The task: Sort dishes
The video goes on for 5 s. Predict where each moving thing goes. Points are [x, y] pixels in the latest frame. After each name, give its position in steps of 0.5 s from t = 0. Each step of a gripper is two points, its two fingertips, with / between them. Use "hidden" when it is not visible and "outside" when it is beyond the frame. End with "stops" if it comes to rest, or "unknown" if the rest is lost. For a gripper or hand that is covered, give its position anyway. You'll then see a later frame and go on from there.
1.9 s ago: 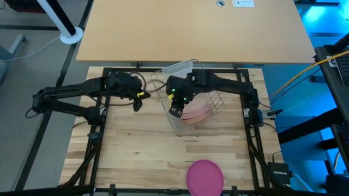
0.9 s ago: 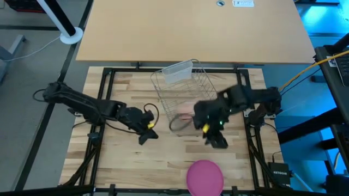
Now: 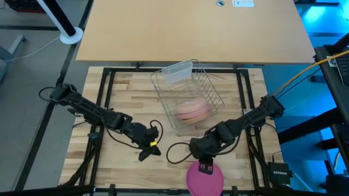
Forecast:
magenta plate: [205, 179] [205, 179] [205, 179] [205, 179] [205, 179] [205, 179] [205, 179] [195, 177] [193, 176] [183, 171] [180, 167]
robot's left gripper: [160, 154]/[160, 154] [158, 157]/[158, 157] [159, 157]/[158, 157] [159, 157]/[158, 157] [159, 157]/[158, 157] [159, 157]/[159, 157] [159, 156]/[159, 157] [160, 154]/[160, 155] [162, 151]/[162, 152] [162, 147]/[162, 148] [162, 147]/[162, 149]
robot's right gripper: [202, 164]/[203, 158] [206, 163]/[208, 158] [202, 162]/[204, 157] [202, 162]/[204, 157] [201, 162]/[203, 157] [201, 162]/[203, 157] [200, 162]/[202, 158] [200, 160]/[200, 160] [200, 159]/[200, 159] [192, 154]/[192, 154] [188, 149]/[188, 149]

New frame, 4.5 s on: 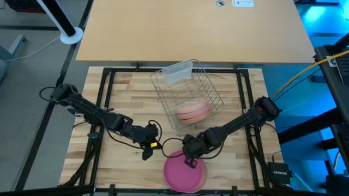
magenta plate: [183, 171] [180, 167] [177, 162] [174, 158] [173, 160] [172, 160] [169, 161] [163, 163] [162, 157] [171, 127] [184, 81]
robot's left gripper: [162, 147]/[162, 148] [162, 147]/[162, 149] [162, 141]/[163, 145] [161, 143]/[161, 149] [162, 139]/[163, 144] [161, 144]/[162, 147] [161, 145]/[161, 146] [157, 145]/[157, 145] [151, 147]/[151, 147] [157, 105]/[157, 105] [167, 75]/[167, 75]
robot's right gripper: [192, 154]/[192, 154] [188, 149]/[188, 149] [188, 148]/[188, 148] [185, 142]/[185, 142] [185, 144]/[185, 144] [183, 144]/[183, 144] [183, 147]/[183, 147] [179, 157]/[181, 152] [183, 155]/[185, 150] [196, 114]/[199, 110] [210, 85]/[215, 82]

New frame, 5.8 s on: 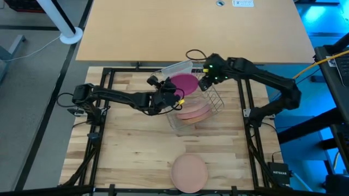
magenta plate: [182, 85] [182, 87] [183, 88] [184, 89] [184, 89] [186, 92] [189, 95] [190, 100] stops
robot's left gripper: [170, 77]/[170, 77] [172, 80]/[172, 80] [173, 81]/[173, 81] [173, 80]/[173, 80] [175, 82]/[175, 82] [177, 88]/[178, 88] [179, 93]/[180, 94] [182, 99]/[183, 102] [184, 107]/[185, 111] [184, 103]/[186, 106] [167, 123]/[169, 126]
robot's right gripper: [202, 82]/[207, 79] [202, 84]/[206, 81] [202, 84]/[207, 81] [201, 86]/[206, 82] [202, 86]/[206, 83] [200, 90]/[204, 86] [207, 100]/[211, 97] [213, 104]/[217, 100] [217, 106]/[221, 102] [221, 106]/[225, 102] [226, 104]/[229, 100]

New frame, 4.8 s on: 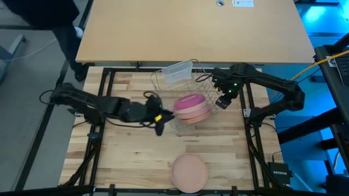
pale pink plate: [189, 174] [189, 174] [189, 174] [189, 174] [189, 173] [190, 173] [191, 175] [192, 162] [191, 120] [189, 96] [188, 85]
robot's left gripper: [174, 113]/[176, 116] [162, 138]/[164, 140] [166, 160]/[169, 162] [169, 162]/[170, 165] [173, 162]/[175, 164] [174, 161]/[176, 163] [177, 162]/[177, 162] [180, 149]/[180, 149] [175, 108]/[175, 108] [172, 83]/[172, 83] [167, 64]/[167, 64]
robot's right gripper: [224, 105]/[227, 101] [225, 106]/[229, 103] [206, 122]/[210, 119] [198, 141]/[202, 137] [194, 148]/[198, 144] [194, 148]/[197, 144] [191, 146]/[195, 142] [190, 127]/[191, 122] [194, 108]/[195, 102] [201, 86]/[205, 80] [206, 66]/[209, 60]

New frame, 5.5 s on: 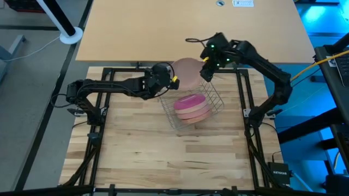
pale pink plate: [187, 74] [184, 80] [183, 82] [179, 82] [181, 81] [181, 83] [182, 84] stops
robot's left gripper: [170, 70]/[170, 70] [170, 72]/[170, 72] [169, 76]/[169, 76] [164, 73]/[164, 73] [166, 72]/[166, 72] [168, 76]/[168, 76] [167, 75]/[167, 75] [169, 75]/[169, 75] [171, 76]/[171, 76] [173, 78]/[173, 78] [176, 77]/[176, 77]
robot's right gripper: [201, 72]/[203, 67] [200, 79]/[203, 74] [200, 81]/[203, 77] [203, 78]/[206, 74] [195, 86]/[198, 81] [196, 89]/[198, 85] [197, 92]/[199, 88] [190, 89]/[192, 84] [191, 89]/[193, 84] [199, 94]/[201, 90] [197, 89]/[199, 84]

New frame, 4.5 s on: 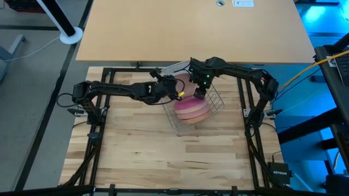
magenta plate: [190, 102] [190, 102] [193, 108] stops
pale pink plate: [183, 87] [183, 86] [185, 92] [186, 93] [187, 95] [189, 98] [189, 100] [189, 101] stops
robot's left gripper: [173, 78]/[173, 78] [176, 77]/[176, 77] [181, 82]/[181, 82] [182, 82]/[182, 82] [184, 86]/[184, 86] [187, 89]/[187, 90] [187, 92]/[187, 93] [189, 97]/[190, 101] [195, 90]/[196, 94] [196, 81]/[197, 86] [149, 61]/[150, 66]
robot's right gripper: [199, 94]/[201, 90] [197, 89]/[199, 84] [195, 88]/[197, 83] [196, 87]/[198, 82] [197, 88]/[199, 83] [206, 95]/[207, 90] [210, 93]/[212, 88] [203, 77]/[205, 72] [201, 71]/[204, 66] [194, 68]/[197, 63] [219, 56]/[222, 51]

